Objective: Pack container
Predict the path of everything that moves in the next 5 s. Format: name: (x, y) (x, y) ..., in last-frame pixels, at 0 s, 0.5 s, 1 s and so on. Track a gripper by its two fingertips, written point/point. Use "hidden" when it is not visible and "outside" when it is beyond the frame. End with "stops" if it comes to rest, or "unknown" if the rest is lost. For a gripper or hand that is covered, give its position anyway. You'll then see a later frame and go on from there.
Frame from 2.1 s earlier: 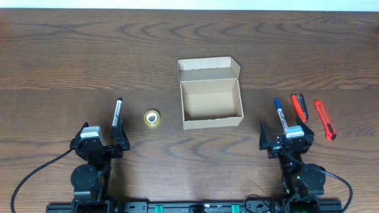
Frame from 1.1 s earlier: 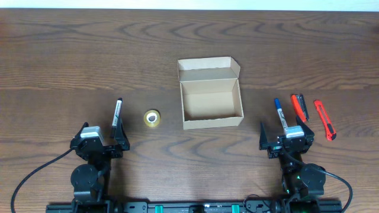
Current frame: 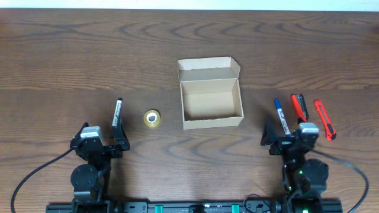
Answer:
blue-capped marker: (282, 118) (282, 118) (282, 118) (282, 118) (282, 118) (282, 118) (282, 118) (282, 118) (282, 118) (281, 116) (276, 113)
robot's right gripper: (270, 115)/(299, 119) (270, 109)/(302, 109) (283, 120)/(318, 120) (276, 115)/(304, 111) (269, 115)/(292, 111) (269, 117)/(287, 114) (268, 115)/(288, 112) (271, 117)/(294, 113) (274, 118)/(298, 114) (280, 117)/(293, 115) (282, 114)/(282, 114)

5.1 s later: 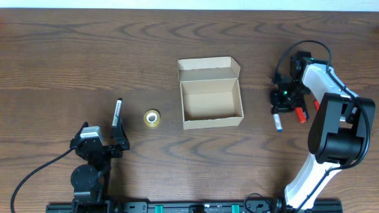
blue-capped marker: (275, 112) (235, 88) (210, 78) (210, 89) (209, 100) (208, 106) stops
robot's right gripper: (276, 111)/(276, 111) (250, 59)/(250, 59) (212, 89)/(212, 89) (215, 94)/(215, 94) (212, 104)/(212, 104) (212, 107)/(212, 102) (211, 92)/(221, 70) (293, 58)/(328, 56) (313, 85)/(344, 84) (297, 94)/(312, 91) (287, 96)/(306, 92)

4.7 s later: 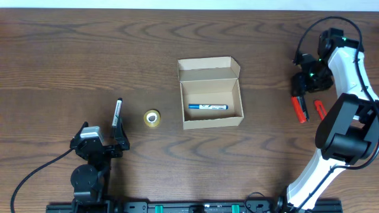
red and black stapler: (300, 108) (300, 109) (303, 109) (303, 109) (303, 109) (303, 109) (303, 109) (303, 109) (302, 110) (297, 105) (284, 74)
robot's right gripper: (293, 94)/(311, 90) (285, 101)/(303, 96) (283, 105)/(302, 100) (287, 96)/(308, 91) (302, 97)/(324, 94) (293, 104)/(313, 101) (291, 106)/(310, 104) (289, 106)/(308, 103) (290, 108)/(305, 105) (295, 106)/(298, 105) (283, 85)/(286, 85)

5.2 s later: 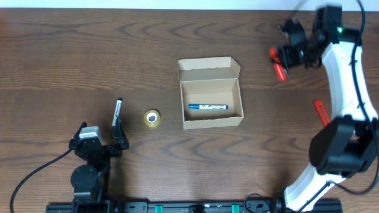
blue-capped marker: (208, 106) (208, 106) (208, 106) (208, 106) (208, 106) (208, 106) hidden (210, 95) stops
red and black stapler: (280, 64) (233, 76) (229, 92) (218, 103) (211, 111) (208, 112) (201, 115) stops
robot's right gripper: (273, 60)/(276, 59) (228, 79)/(229, 75) (220, 98)/(220, 95) (208, 115)/(208, 111) (208, 115)/(209, 106) (209, 115)/(210, 104) (211, 117)/(215, 101) (213, 97)/(223, 79) (273, 80)/(309, 72) (361, 91)/outside (334, 106)/(358, 108)

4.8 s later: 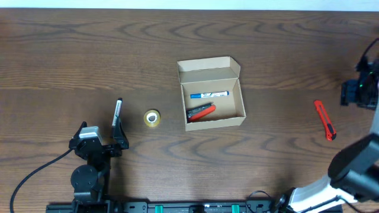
red utility knife: (325, 120) (325, 120) (325, 119) (325, 119) (324, 119) (323, 120) (321, 116) (316, 67) (269, 61) (237, 79) (228, 88)
robot's right gripper: (344, 104)/(370, 107) (313, 111)/(335, 112) (315, 110)/(338, 108) (310, 124)/(332, 121) (315, 122)/(332, 120) (319, 120)/(327, 120) (324, 118)/(324, 118) (326, 61)/(326, 61) (255, 67)/(255, 67) (227, 90)/(227, 89) (213, 102)/(213, 102)

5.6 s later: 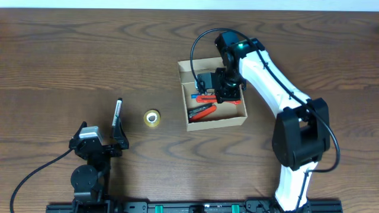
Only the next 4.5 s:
robot's left gripper: (87, 122)/(118, 119) (87, 122)/(118, 119) (87, 122)/(118, 119) (85, 134)/(115, 127) (79, 95)/(114, 89) (89, 97)/(120, 94) (98, 99)/(124, 99) (104, 121)/(130, 119) (106, 118)/(128, 116) (103, 124)/(126, 121)
robot's right gripper: (222, 100)/(222, 99) (222, 104)/(222, 104) (221, 107)/(221, 100) (219, 97)/(222, 74) (265, 65)/(293, 43) (300, 56)/(335, 45) (334, 58)/(373, 62) (321, 74)/(356, 80) (319, 78)/(354, 84) (318, 76)/(351, 82)

